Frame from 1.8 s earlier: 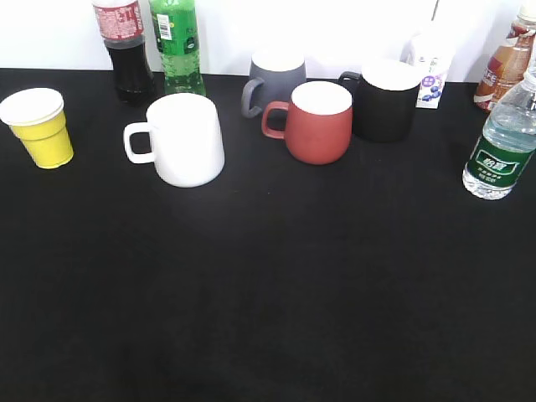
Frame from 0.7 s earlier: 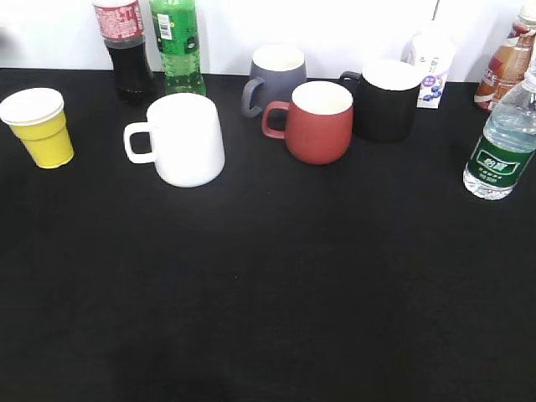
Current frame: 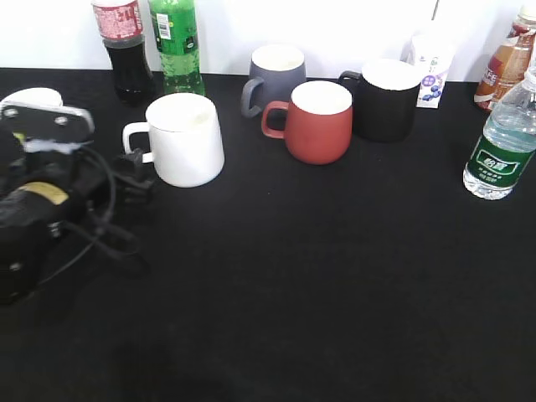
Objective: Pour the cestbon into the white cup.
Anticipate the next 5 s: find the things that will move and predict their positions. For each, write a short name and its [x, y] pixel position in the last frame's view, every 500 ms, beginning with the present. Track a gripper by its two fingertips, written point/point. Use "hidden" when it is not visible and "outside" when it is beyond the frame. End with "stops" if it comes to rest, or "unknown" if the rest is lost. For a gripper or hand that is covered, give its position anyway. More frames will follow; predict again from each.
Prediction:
white mug: [181, 140] [188, 145] [195, 149] [200, 153] [198, 150] [197, 148] [197, 150] [197, 152] [261, 212] [389, 214] [419, 209]
clear water bottle with green label: [505, 139] [505, 139] [505, 139] [505, 139] [505, 139] [505, 139] [505, 139] [509, 143] [499, 99] [508, 46] [508, 45]
robot's left gripper: [97, 153]/[136, 157] [112, 128]/[143, 132] [107, 95]/[110, 95] [175, 108]/[178, 109] [175, 108]/[178, 109] [167, 101]/[170, 102] [170, 106]/[173, 107] [171, 107]/[173, 109] [229, 153]/[231, 155] [386, 141]/[389, 144] [390, 134]/[392, 137]
robot's right gripper: outside outside outside outside outside [492, 174]/outside [475, 164]/[523, 165] [468, 152]/[502, 150] [444, 131]/[477, 112] [459, 55]/[494, 0] [465, 55]/outside

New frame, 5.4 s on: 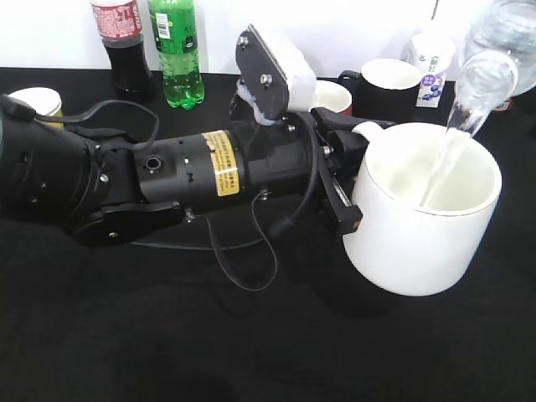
white mug: [421, 207] [418, 212] [416, 216] [415, 218] [394, 185] [290, 129] [160, 120] [178, 128] [198, 133] stops
clear water bottle with green label: [506, 54] [505, 53] [505, 50] [505, 46] [509, 38] [514, 41] [516, 59] [516, 59] [517, 61] [505, 96] [494, 118]
robot's left gripper: [391, 136]/[394, 139] [388, 144]/[391, 147] [388, 145]/[391, 148] [388, 146]/[390, 149] [386, 141]/[389, 144] [237, 40]/[240, 42] [116, 82]/[119, 83] [162, 112]/[165, 113] [130, 138]/[149, 143] [91, 79]/[114, 90] [93, 84]/[116, 94]
robot's right gripper: [476, 40]/outside [481, 34]/outside [486, 28]/outside [493, 17]/outside [485, 17]/outside outside/[525, 1] [493, 31]/[523, 35] [493, 31]/[523, 35] [493, 32]/[524, 35] [450, 133]/[482, 128] [449, 150]/[491, 148]

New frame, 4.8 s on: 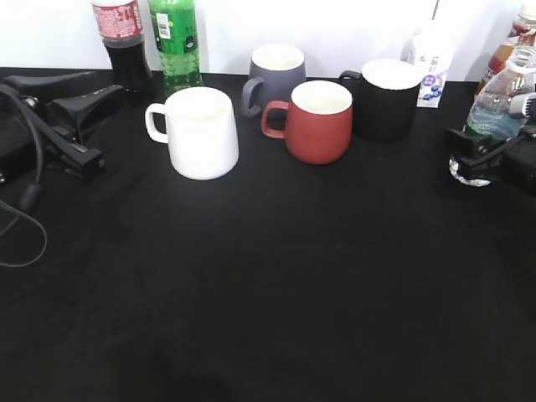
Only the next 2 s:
robot's left gripper: [93, 83]/[116, 93] [96, 106]/[118, 117] [4, 162]/[32, 165] outside outside
robot's right gripper: [453, 139]/[488, 132] [469, 169]/[516, 167] outside outside outside

